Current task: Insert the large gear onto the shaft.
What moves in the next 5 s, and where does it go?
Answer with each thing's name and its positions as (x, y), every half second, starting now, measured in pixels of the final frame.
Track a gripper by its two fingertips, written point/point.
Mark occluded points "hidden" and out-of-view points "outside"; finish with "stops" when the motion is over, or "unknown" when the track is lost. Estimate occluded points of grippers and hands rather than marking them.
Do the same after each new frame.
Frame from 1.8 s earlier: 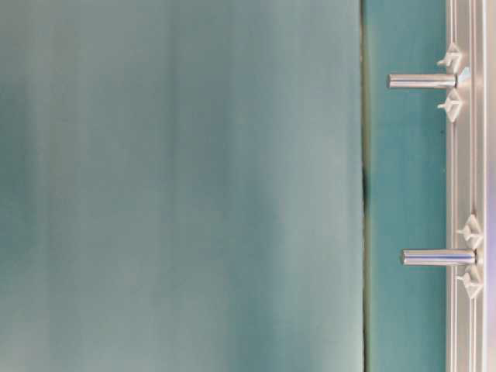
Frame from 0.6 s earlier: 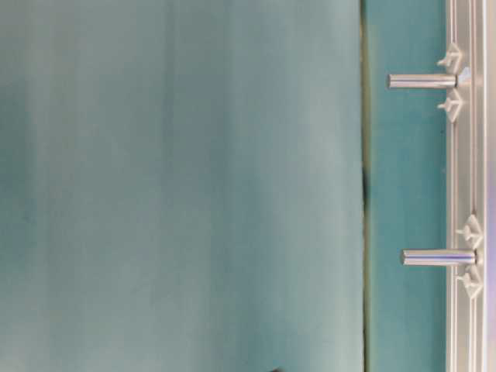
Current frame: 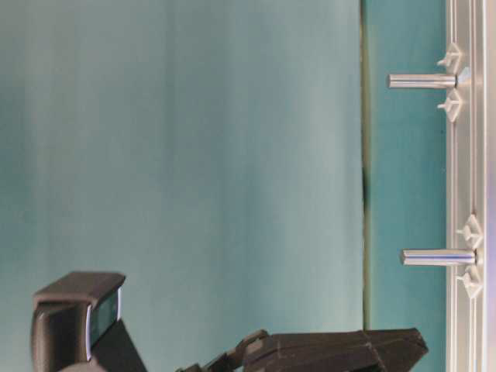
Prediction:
robot's left gripper: (391, 331)/(393, 334) (454, 303)/(467, 312) outside outside (483, 246)/outside outside outside outside outside outside outside

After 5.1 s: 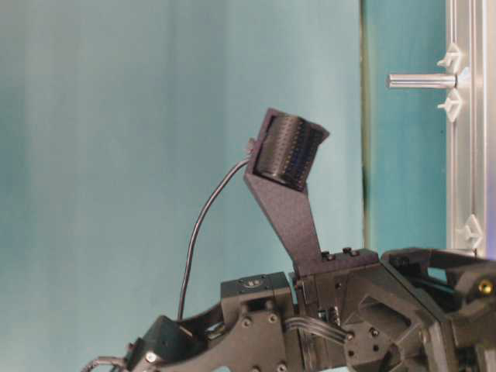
large blue gear: hidden (476, 274) (379, 223) (336, 183) (293, 142) (268, 108) (329, 99) (371, 88) (386, 79) (386, 76) (392, 78)
robot's left gripper: outside (445, 253)/outside (307, 200)/(323, 202) (244, 167)/(246, 162) (211, 136)/(212, 130) (230, 102)/(236, 94) (281, 93)/(297, 83) (325, 82)/(347, 70) (342, 72)/(367, 57) (340, 71)/(366, 55) (359, 61)/(388, 39)

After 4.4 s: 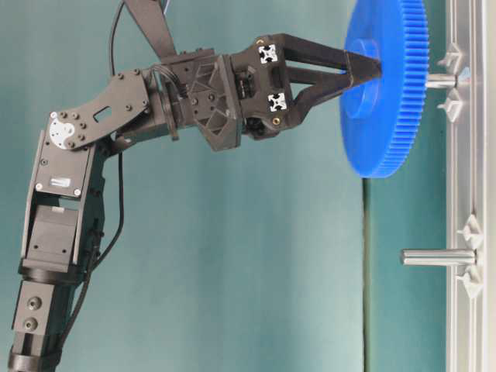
large blue gear: (385, 76) (391, 78) (396, 79) (401, 81) (397, 81) (392, 82) (420, 81) (443, 81) stops
robot's left gripper: (339, 71)/(365, 55) (352, 62)/(379, 39) (351, 84)/(377, 66) (360, 93)/(386, 77) (354, 91)/(380, 75) (344, 91)/(369, 76) (344, 92)/(370, 75) (347, 93)/(376, 77) (342, 90)/(371, 73) (330, 86)/(356, 68) (283, 79)/(300, 61)

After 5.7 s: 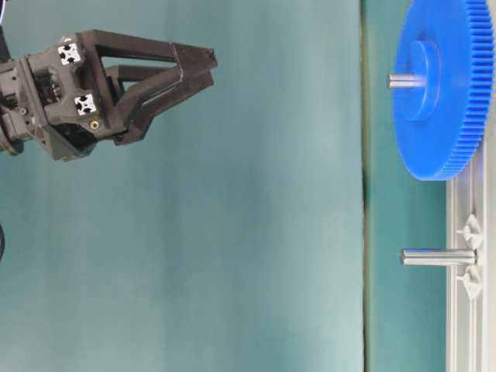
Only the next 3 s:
robot's left gripper: (198, 68)/(198, 46) (186, 98)/(182, 80) (170, 117)/(163, 101) (191, 102)/(190, 83) (178, 110)/(169, 87) (177, 108)/(168, 84) (170, 105)/(160, 81)

